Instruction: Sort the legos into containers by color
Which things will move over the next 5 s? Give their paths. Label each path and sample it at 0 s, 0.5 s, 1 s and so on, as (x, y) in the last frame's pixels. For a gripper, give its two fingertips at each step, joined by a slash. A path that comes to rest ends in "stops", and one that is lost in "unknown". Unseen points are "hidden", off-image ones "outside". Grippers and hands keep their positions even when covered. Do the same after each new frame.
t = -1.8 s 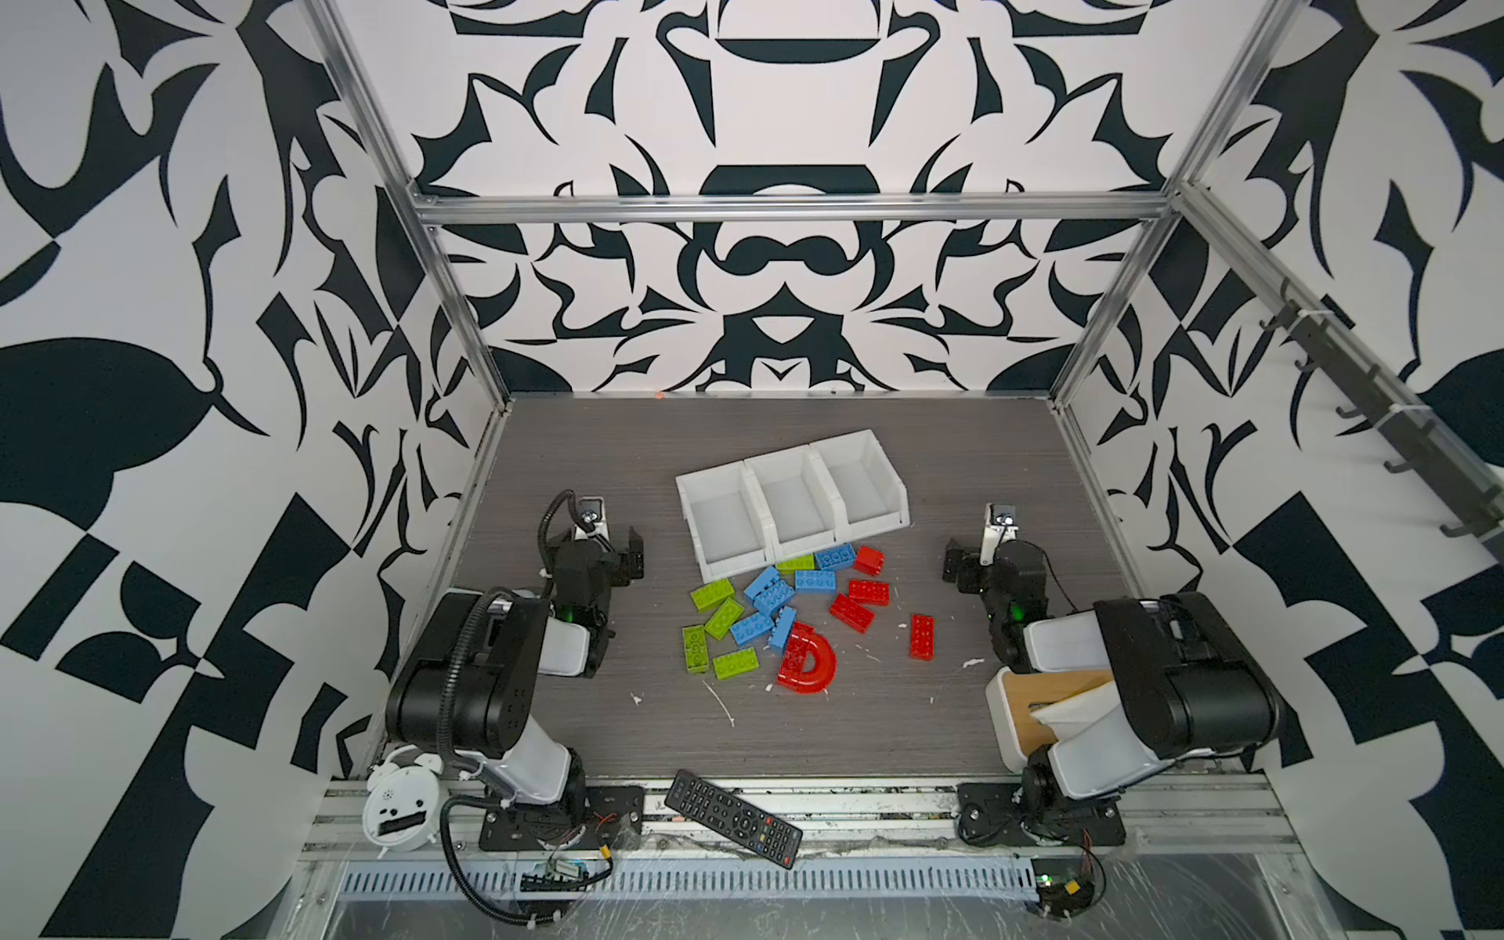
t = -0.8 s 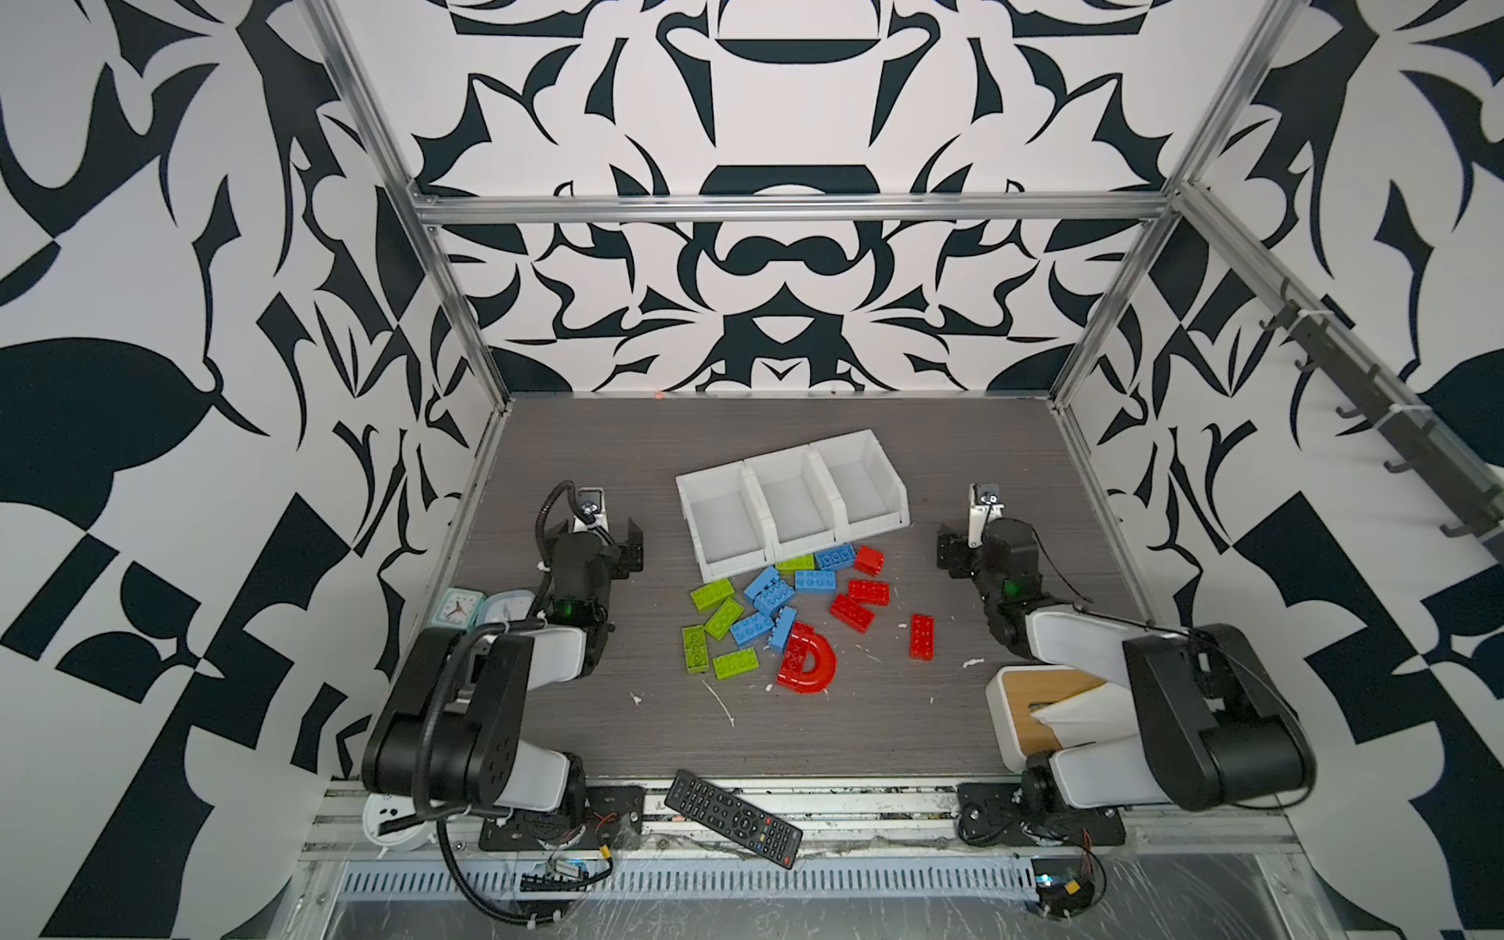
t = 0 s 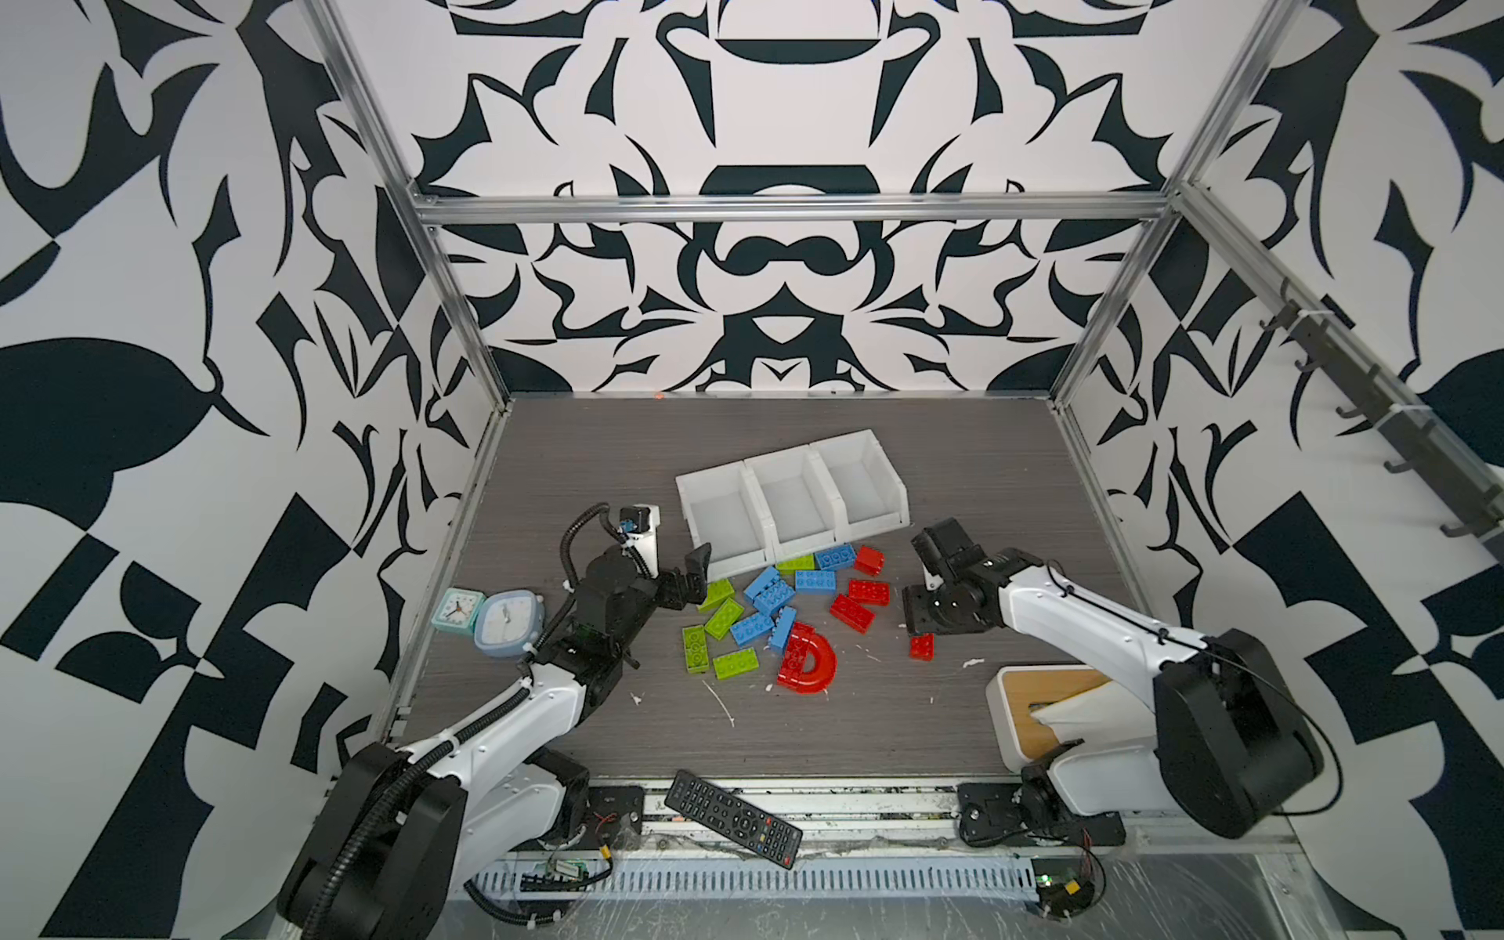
red rectangular brick: (921, 634) (921, 634) (923, 631) (914, 549) (893, 508) (869, 482) (858, 498) stops
robot's right gripper: (908, 620)/(948, 619) (907, 632)/(940, 631) (910, 631)/(930, 630) (900, 542)/(919, 541) (868, 489)/(886, 485) (855, 475)/(872, 472) (857, 487)/(885, 481) (862, 563)/(893, 557) stops

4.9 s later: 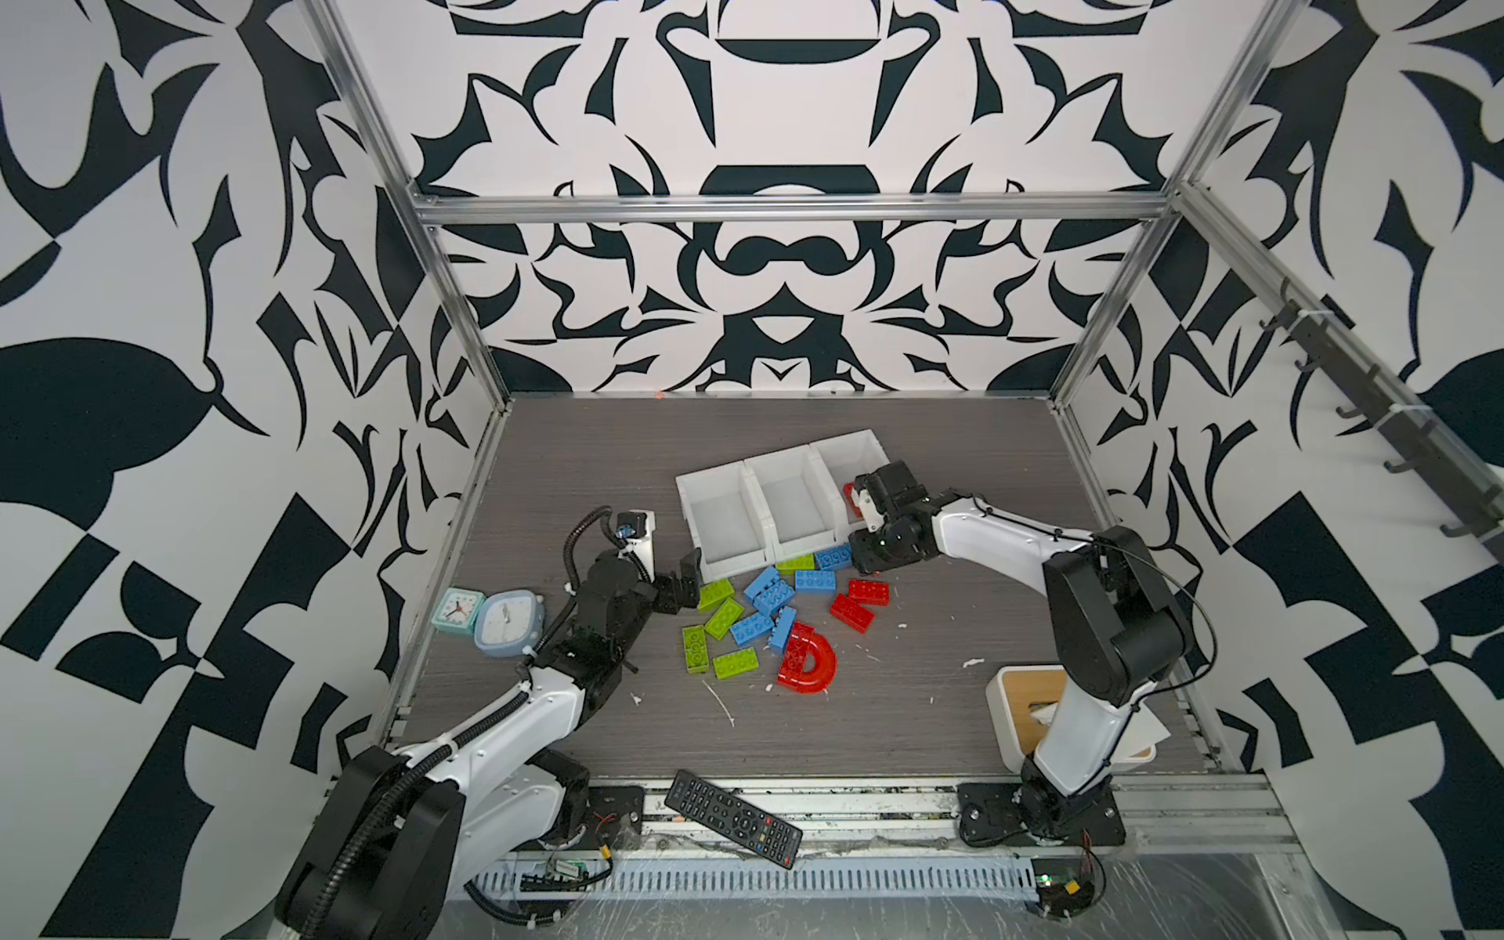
robot's right gripper: (855, 561)/(883, 554) (868, 555)/(894, 549) (866, 510)/(893, 504) (848, 461)/(874, 456) (843, 463)/(876, 457) (841, 550)/(874, 538) (829, 614)/(857, 598) (839, 625)/(858, 612) (843, 621)/(857, 610) (844, 617)/(855, 610) (848, 560)/(860, 554)

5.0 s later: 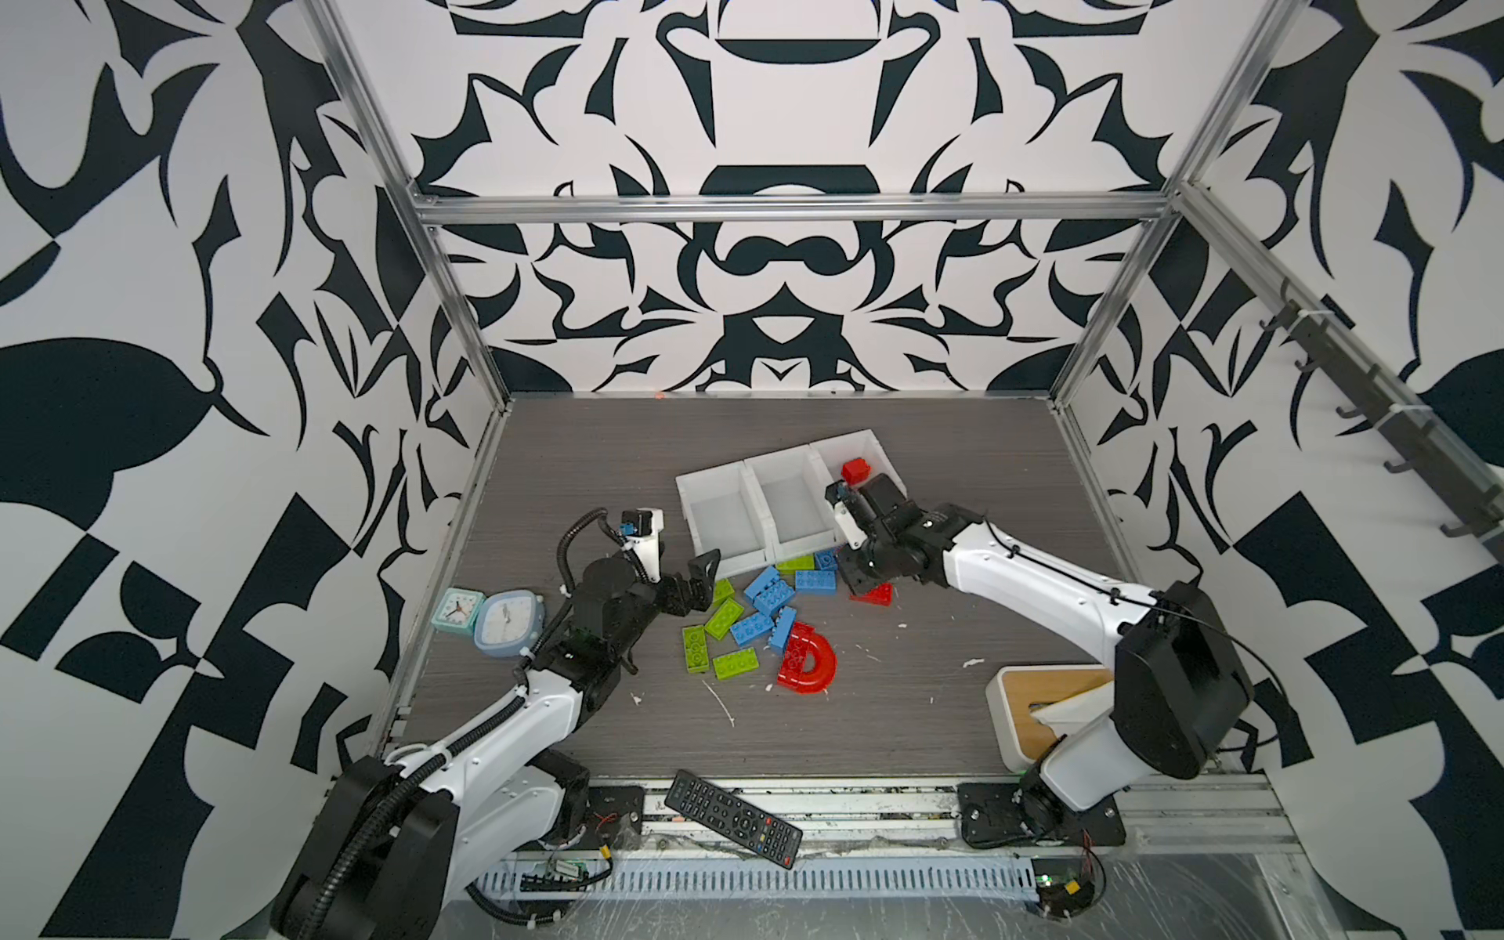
robot's right gripper: (847, 567)/(858, 561) (858, 474)/(870, 471) (844, 478)/(860, 474) (855, 488)/(883, 481) (843, 584)/(870, 565) (849, 602)/(872, 580) (851, 604)/(870, 585) (859, 606)/(875, 591) (866, 572)/(881, 562) (862, 480)/(878, 474) (843, 458)/(858, 453)

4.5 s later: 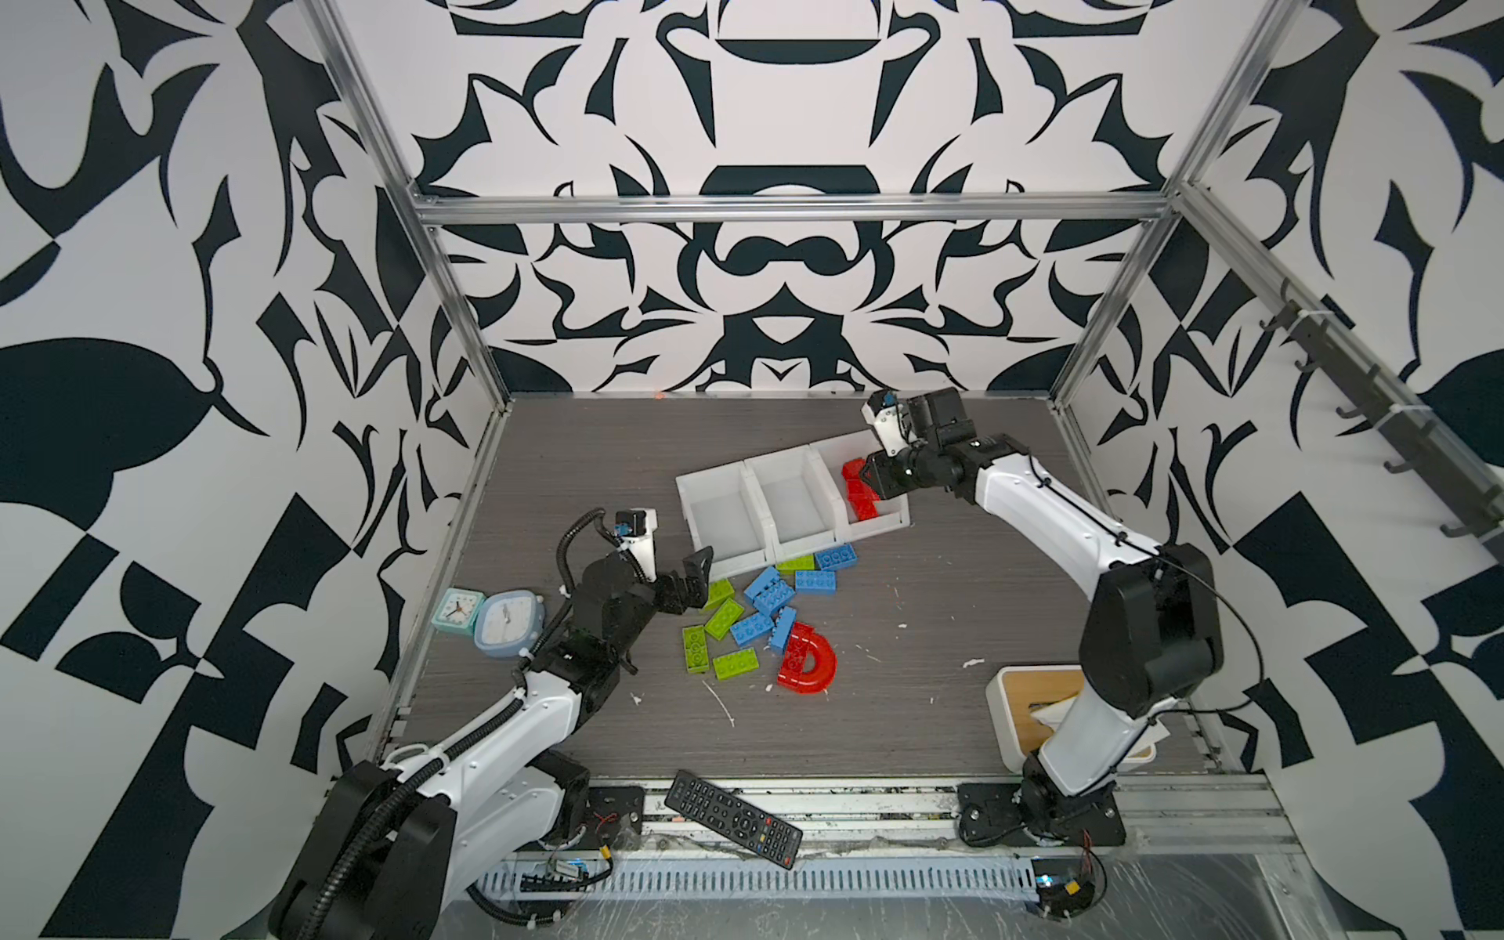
red arch piece: (806, 658) (806, 658) (806, 658) (806, 658) (806, 658) (806, 658) (811, 659) (830, 663) (830, 663) (833, 657) (847, 608)
robot's right gripper: (860, 475)/(876, 469) (843, 458)/(858, 454) (841, 463)/(868, 457) (806, 621)/(834, 606) (778, 659)/(809, 649) (777, 672)/(808, 663) (781, 670)/(811, 661) (816, 665)/(850, 657) (800, 667)/(833, 658) (811, 668)/(832, 662) (829, 621)/(849, 616)

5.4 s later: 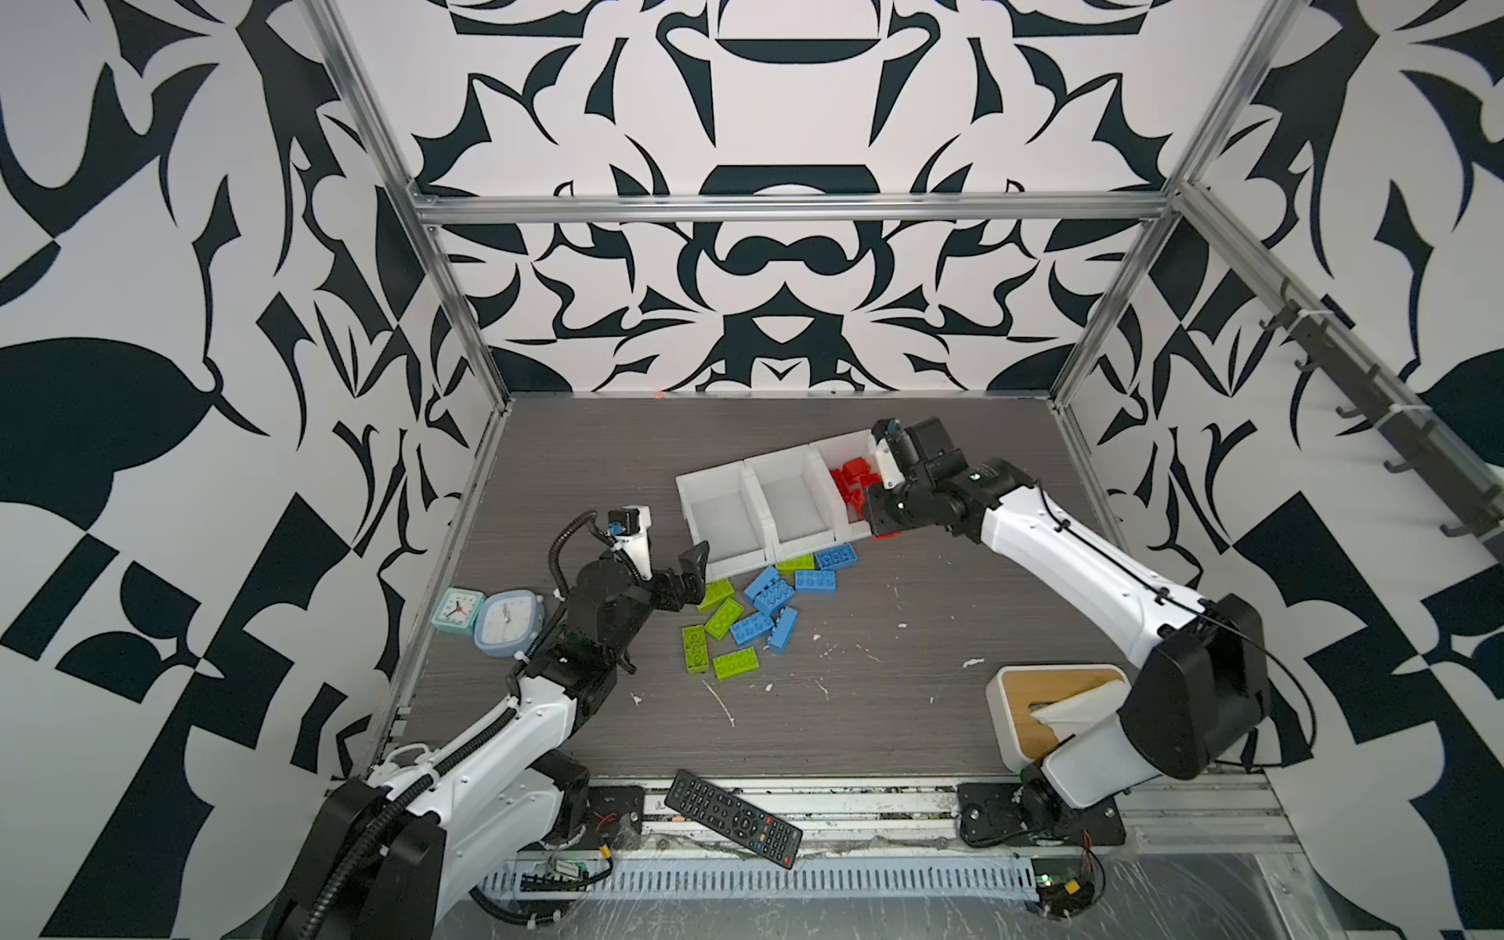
red arch piece: (886, 503) (867, 454) (862, 470) (859, 478) (858, 479) (858, 479) (858, 479) (858, 479) (858, 479) hidden hidden
robot's right gripper: (863, 511)/(882, 508) (847, 457)/(864, 453) (837, 466)/(858, 462) (834, 496)/(865, 487) (776, 624)/(802, 591) (779, 648)/(804, 611) (775, 651)/(799, 615) (773, 646)/(795, 614) (788, 602)/(815, 574) (786, 509)/(818, 495) (786, 503)/(819, 491)

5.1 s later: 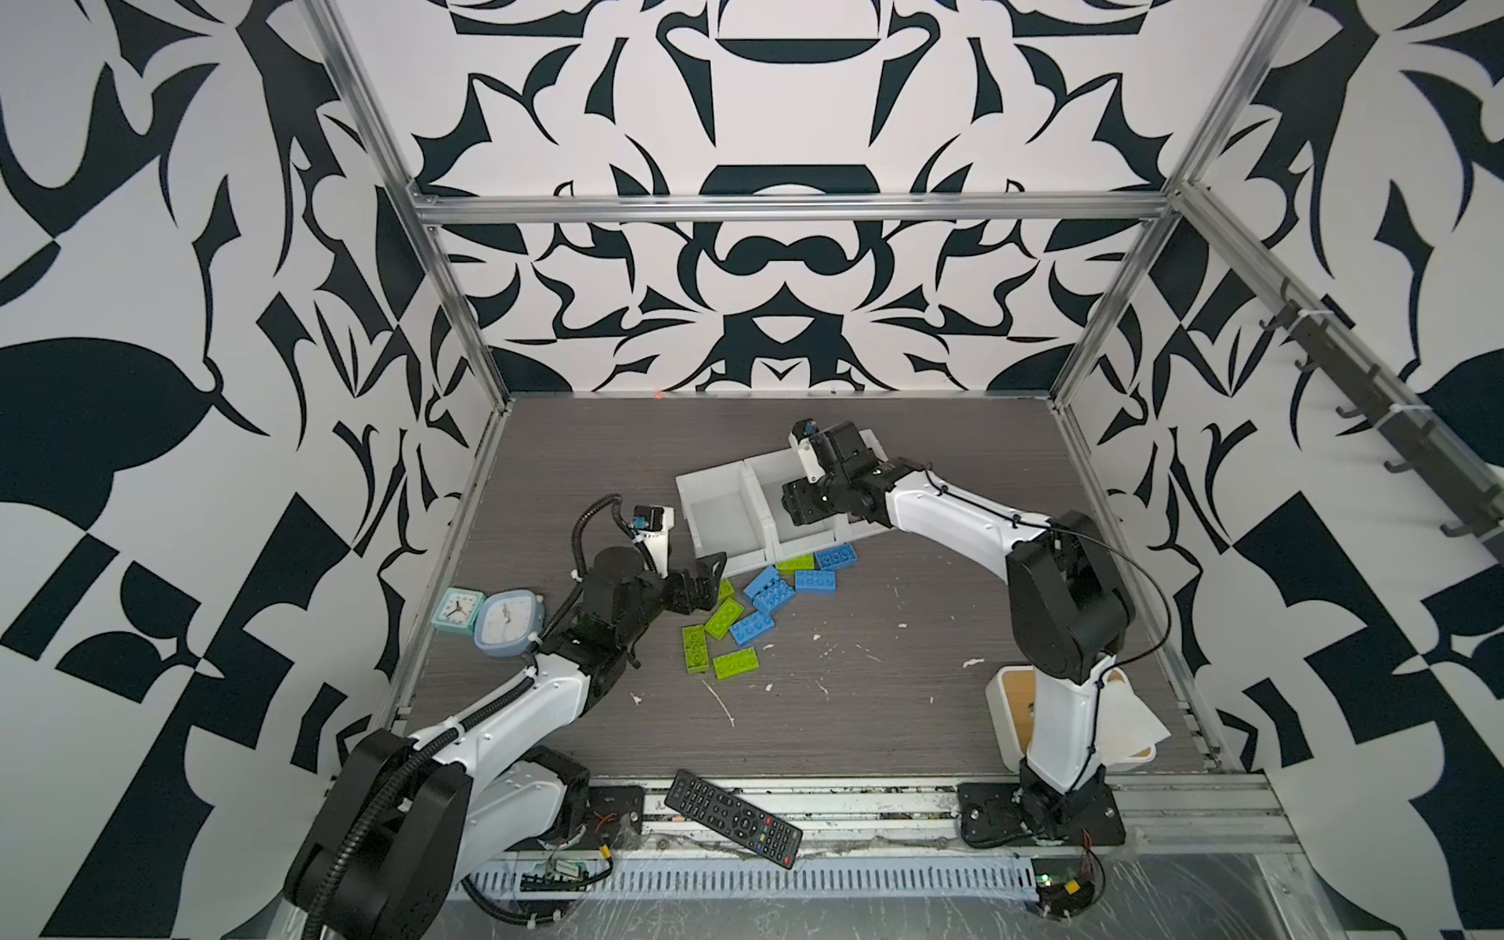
robot's right gripper: (784, 502)/(819, 490) (778, 518)/(817, 502) (759, 598)/(799, 576) (756, 607)/(794, 587) (786, 614)/(823, 598) (783, 624)/(819, 604) (741, 630)/(765, 603) (748, 637)/(768, 611) (757, 632)/(770, 615) (762, 604)/(775, 590) (788, 493)/(803, 487)

